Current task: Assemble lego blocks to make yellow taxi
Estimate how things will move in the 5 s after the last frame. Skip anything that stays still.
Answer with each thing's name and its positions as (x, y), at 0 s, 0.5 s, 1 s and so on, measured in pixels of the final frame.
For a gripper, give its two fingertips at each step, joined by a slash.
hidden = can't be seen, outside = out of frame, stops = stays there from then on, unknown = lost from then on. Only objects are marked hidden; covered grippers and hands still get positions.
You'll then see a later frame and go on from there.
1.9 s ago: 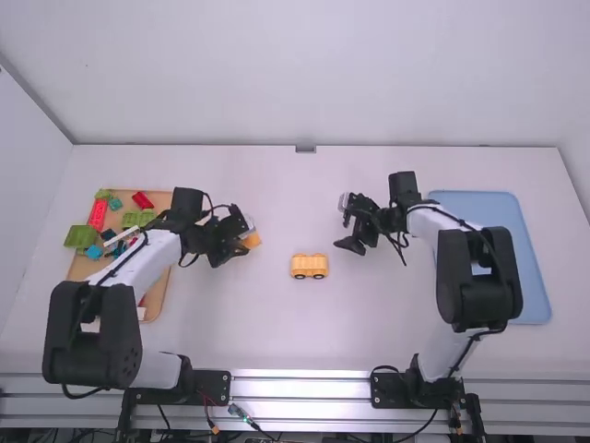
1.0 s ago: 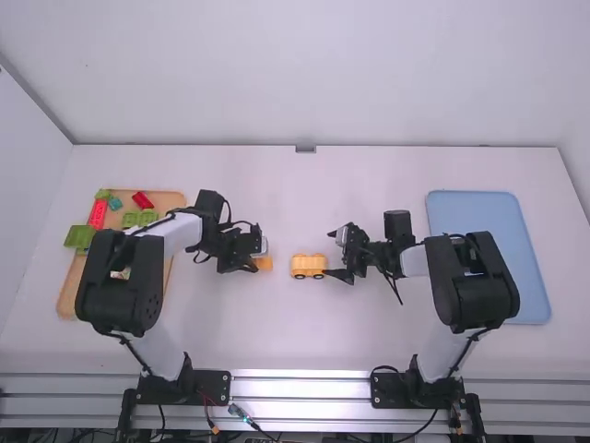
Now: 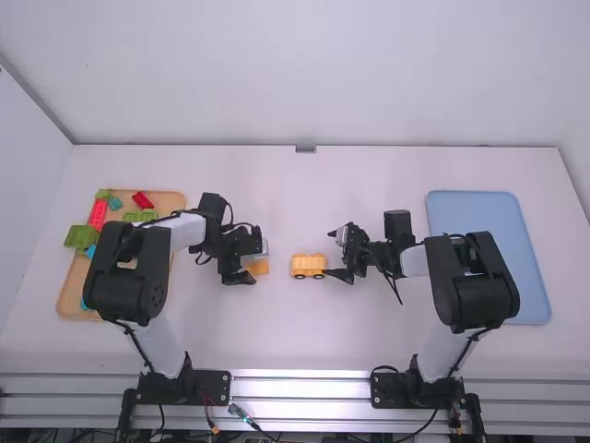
yellow lego roof block: (257, 267) (257, 266) (256, 265) (257, 266) (260, 261) (262, 255) (259, 260) (259, 260) (260, 258) stops
robot's left gripper: (254, 250)/(254, 282) (251, 242)/(253, 276) (252, 253)/(258, 274) (254, 264)/(256, 274) (256, 262)/(257, 265) (255, 252)/(255, 255) (257, 253)/(259, 265) (255, 249)/(259, 269) (253, 238)/(259, 261) (250, 236)/(263, 263) (255, 241)/(269, 262)

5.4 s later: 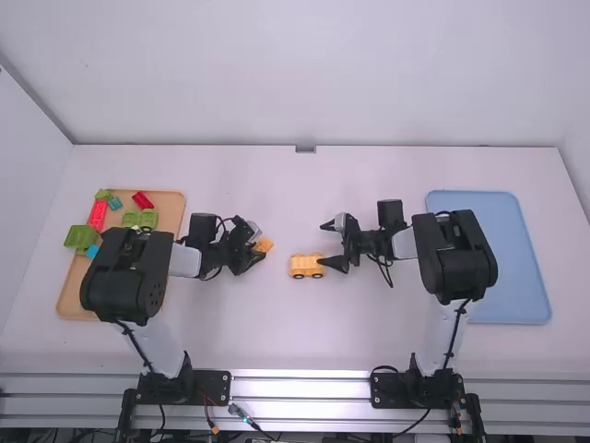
yellow lego roof block: (262, 247) (264, 249) (265, 255) (271, 251) (278, 250) (288, 249) (294, 252) (298, 254) (301, 255) (304, 257) (305, 258)
robot's left gripper: (256, 246)/(264, 255) (258, 248)/(261, 252) (258, 259)/(261, 264) (265, 250)/(266, 256) (269, 249)/(269, 255) (283, 245)/(283, 251) (290, 250)/(290, 257) (295, 251)/(295, 257) (298, 255)/(298, 261) stops
robot's right gripper: (317, 260)/(320, 228) (317, 260)/(320, 228) (317, 261)/(320, 228) (319, 268)/(322, 234) (312, 280)/(313, 246) (308, 278)/(310, 246) (307, 276)/(308, 247) (306, 272)/(306, 252) stops

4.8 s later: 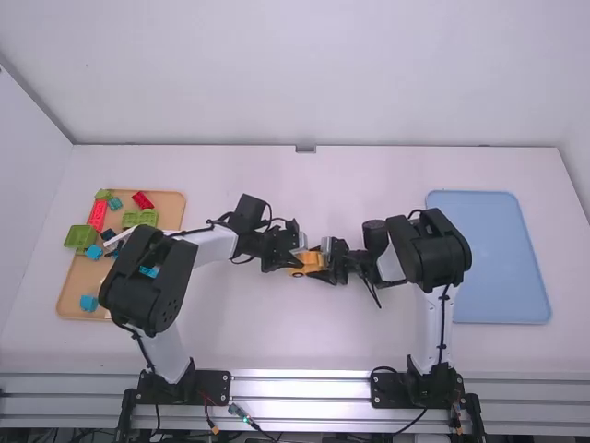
yellow lego car base with wheels: (307, 265) (308, 265) (307, 265) (308, 265) (307, 265) (305, 266) (305, 266) (305, 266) (317, 244) (430, 221) (468, 235)
yellow lego roof block: (305, 258) (305, 258) (305, 258) (307, 258) (307, 259) (306, 260) (306, 260) (306, 260) (319, 238) (432, 217) (471, 231)
robot's left gripper: (300, 255)/(301, 261) (302, 256)/(302, 262) (302, 256)/(302, 262) (303, 257)/(304, 263) (303, 255)/(303, 266) (305, 258)/(305, 269) (299, 251)/(300, 281) (277, 233)/(280, 266) (260, 220)/(265, 255) (247, 204)/(265, 232) (231, 205)/(256, 221)
robot's right gripper: (307, 272)/(309, 252) (307, 273)/(309, 253) (307, 273)/(309, 253) (308, 272)/(310, 253) (308, 272)/(309, 252) (305, 274)/(307, 254) (306, 274)/(307, 254) (306, 274)/(307, 253) (316, 253)/(322, 235) (414, 217)/(435, 213) (462, 243)/(485, 249)

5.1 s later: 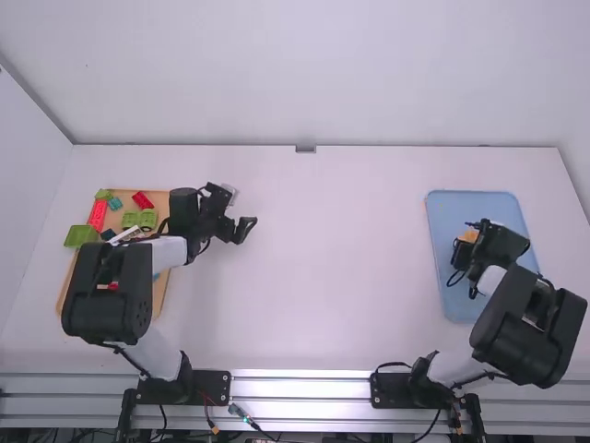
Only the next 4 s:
yellow lego car base with wheels: (472, 240) (469, 271) stops
yellow lego roof block: (476, 236) hidden hidden hidden (478, 270) stops
robot's left gripper: (229, 204)/(255, 220) (219, 208)/(249, 215) (239, 201)/(271, 212) (235, 200)/(265, 208) (197, 217)/(221, 219) (199, 252)/(211, 253) (204, 288)/(204, 288) (201, 277)/(201, 277) (196, 263)/(196, 263)
robot's right gripper: (460, 247)/(484, 253) (450, 248)/(488, 256) (444, 240)/(484, 247) (429, 221)/(467, 226) (400, 250)/(425, 250) (404, 279)/(414, 279) (416, 263)/(416, 263) (422, 256)/(422, 256) (423, 254)/(423, 254)

